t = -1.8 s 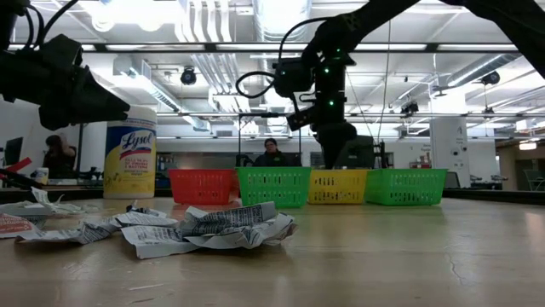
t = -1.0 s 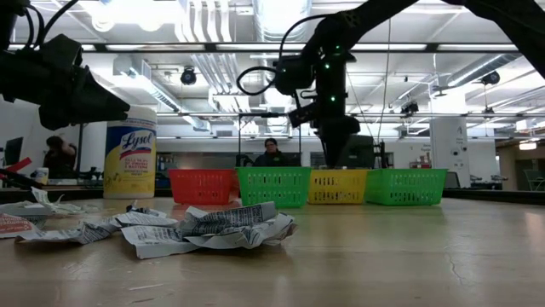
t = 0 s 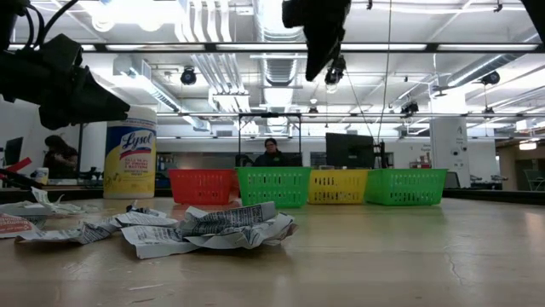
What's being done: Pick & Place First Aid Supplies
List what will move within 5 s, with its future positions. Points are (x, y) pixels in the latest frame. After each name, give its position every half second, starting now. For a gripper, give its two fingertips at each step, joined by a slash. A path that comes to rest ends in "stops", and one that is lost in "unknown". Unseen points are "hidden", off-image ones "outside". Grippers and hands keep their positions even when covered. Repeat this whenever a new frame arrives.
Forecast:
robot's right gripper: (308, 78)/(309, 80) (310, 50)/(309, 54) (288, 2)/(286, 7) outside (279, 32)/(275, 38) (239, 52)/(236, 61) (236, 85)/(235, 93) (247, 156)/(248, 160) (265, 164)/(281, 177) (255, 163)/(289, 178) (258, 197)/(288, 207)

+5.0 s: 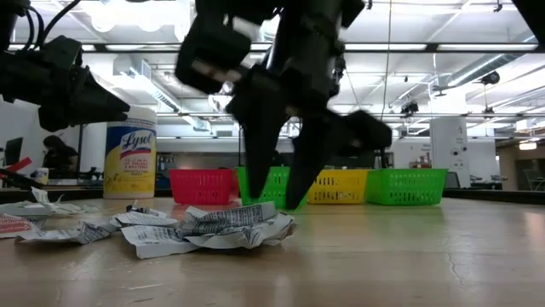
small white first aid packet: hidden (285, 227) (299, 226) (317, 221) (321, 217) (321, 217) (328, 217) (333, 217) (339, 198) (330, 131) (322, 88)
crumpled printed paper: (209, 230) (212, 231) (221, 236) stops
robot's right gripper: (258, 197)/(288, 207) (263, 251)/(289, 256) (299, 252)/(315, 252) (321, 238)/(332, 237) (324, 214)/(339, 212) (318, 212)/(339, 209) (332, 225)/(349, 222) (337, 226)/(343, 225) (347, 208)/(348, 208) (326, 130)/(326, 131) (317, 56)/(317, 56)

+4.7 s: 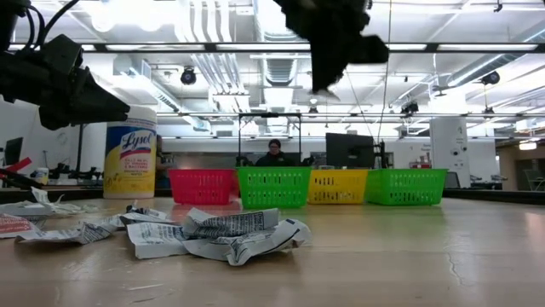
small white first aid packet: (322, 92) (323, 86) (323, 80) (325, 87) (330, 115) (332, 142) hidden hidden hidden hidden hidden
robot's right gripper: (318, 93)/(318, 93) (319, 46)/(319, 46) (321, 58)/(321, 58) (331, 81)/(331, 81) (332, 111)/(332, 111) (336, 139)/(336, 139) (332, 166)/(332, 166) (332, 174)/(333, 174) (329, 174)/(334, 174) (317, 146)/(325, 148) (295, 107)/(299, 109)

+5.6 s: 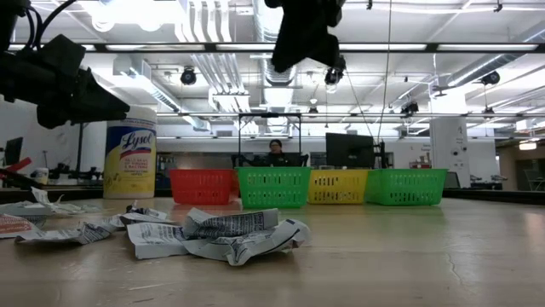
robot's left gripper: (119, 113)/(123, 108) (119, 113)/(123, 108) (122, 110)/(126, 103) (120, 38)/(109, 22) (128, 60)/(115, 43) (133, 96)/(121, 83) (154, 95)/(144, 81) (157, 137)/(147, 133) (138, 149)/(147, 138) (136, 172)/(154, 162) (128, 201)/(148, 194)
robot's right gripper: (275, 65)/(277, 70) outside/(208, 0) (145, 30)/(153, 45) (177, 65)/(182, 74) (220, 97)/(222, 100) (270, 58)/(271, 62) (315, 45)/(315, 49) (341, 32)/(340, 36) stops

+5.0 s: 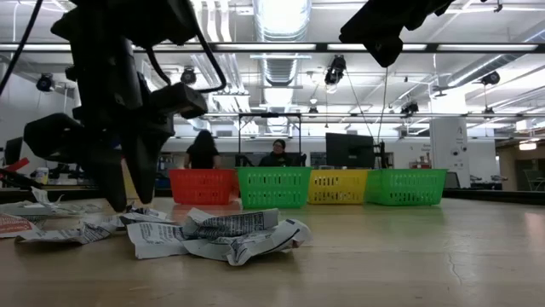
small printed wipe packet: (146, 212) (137, 215) (168, 186) (231, 101) (268, 53) (276, 41) (277, 39) (277, 40) (278, 43) (279, 48) (288, 64)
robot's left gripper: (128, 201)/(148, 194) (128, 213)/(136, 211) (166, 176)/(166, 176) (233, 73)/(233, 73) (254, 50)/(254, 50) (263, 34)/(263, 34) (263, 34)/(263, 34) (264, 33)/(264, 33) (264, 33)/(264, 33) (264, 33)/(264, 33) (256, 36)/(267, 26)
robot's right gripper: (342, 33)/(341, 38) (342, 33)/(341, 37) (342, 33)/(341, 37) (337, 25)/(336, 29) (322, 22)/(323, 28) (308, 17)/(313, 31) (288, 17)/(294, 33) (273, 31)/(281, 43) (278, 39)/(280, 42) (279, 41)/(279, 41) (286, 54)/(286, 54)

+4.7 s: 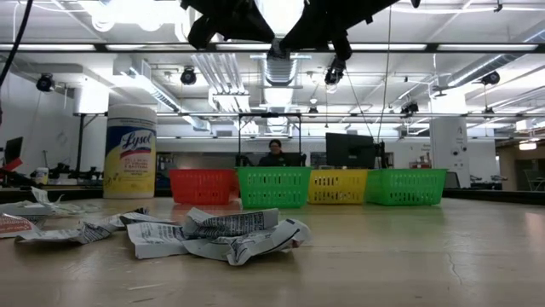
small printed wipe packet: (279, 49) (294, 73) (314, 104) (324, 127) hidden hidden hidden hidden hidden hidden hidden
robot's left gripper: (263, 33)/(265, 31) (247, 42)/(261, 32) (195, 74)/(209, 70) (164, 103)/(178, 98) (162, 95)/(171, 84) (157, 82)/(164, 69) (156, 84)/(163, 72) (156, 84)/(163, 72) stops
robot's right gripper: (281, 45)/(281, 45) (293, 65)/(293, 65) (316, 104)/(316, 104) (325, 119)/(325, 119) (323, 149)/(323, 149) (326, 170)/(326, 170) (323, 167)/(329, 171) (311, 122)/(316, 128) (306, 61)/(305, 72) outside/(298, 10) outside

